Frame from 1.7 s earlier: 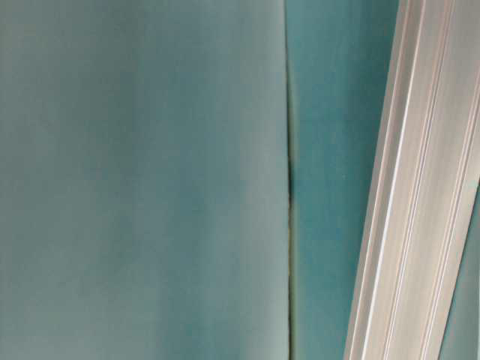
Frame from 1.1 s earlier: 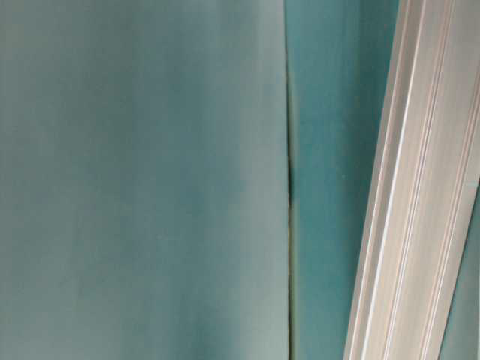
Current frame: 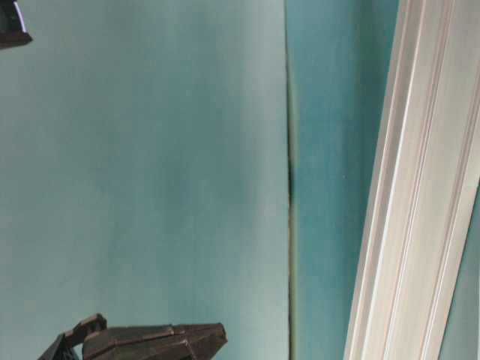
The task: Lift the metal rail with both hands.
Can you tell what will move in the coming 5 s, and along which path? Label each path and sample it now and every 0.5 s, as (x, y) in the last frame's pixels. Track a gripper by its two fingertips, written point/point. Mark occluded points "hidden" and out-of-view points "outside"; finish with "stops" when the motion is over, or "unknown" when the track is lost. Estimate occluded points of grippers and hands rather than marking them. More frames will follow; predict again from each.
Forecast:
silver aluminium rail: (422, 182) (422, 182) (422, 182) (422, 182) (422, 182) (422, 182) (422, 182) (422, 182) (422, 182) (373, 178) (260, 165)
left gripper: (225, 333)/(255, 358) (256, 325)/(292, 358) (288, 318)/(329, 358) (320, 318)/(364, 358) (357, 323)/(401, 358) (379, 323)/(426, 358) (387, 327)/(430, 358) (391, 332)/(428, 358) (391, 336)/(429, 358) (349, 340)/(385, 358) (254, 336)/(288, 358)

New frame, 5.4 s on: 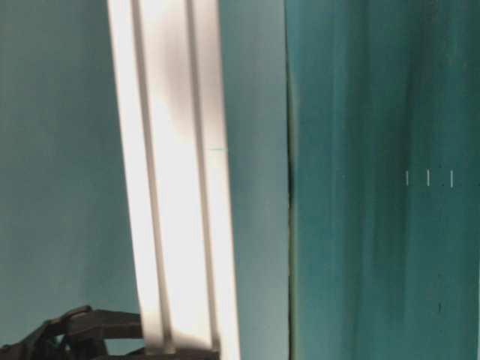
silver aluminium rail: (175, 151) (95, 152) (71, 153) (73, 153) (0, 153) hidden (36, 155) (149, 155) (256, 170) (328, 181) (376, 177)
left gripper: (184, 327)/(219, 357) (103, 330)/(140, 358) (49, 342)/(75, 358) (47, 342)/(79, 358) outside outside (0, 337)/(26, 355) (124, 334)/(152, 353) (226, 345)/(252, 358) (293, 352)/(320, 358) (341, 350)/(371, 358)

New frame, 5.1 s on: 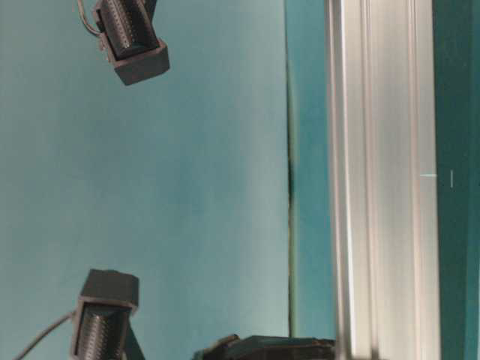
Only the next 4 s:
silver aluminium rail: (383, 176) (408, 180) (421, 187) (422, 185) (424, 184) stops
left gripper: (349, 349)/(379, 358) (374, 353)/(404, 358) (384, 358)/(413, 358) (385, 358)/(414, 358) (387, 357)/(416, 358) (388, 356)/(417, 358) (389, 356)/(417, 358) (379, 348)/(424, 358) (373, 348)/(413, 358)

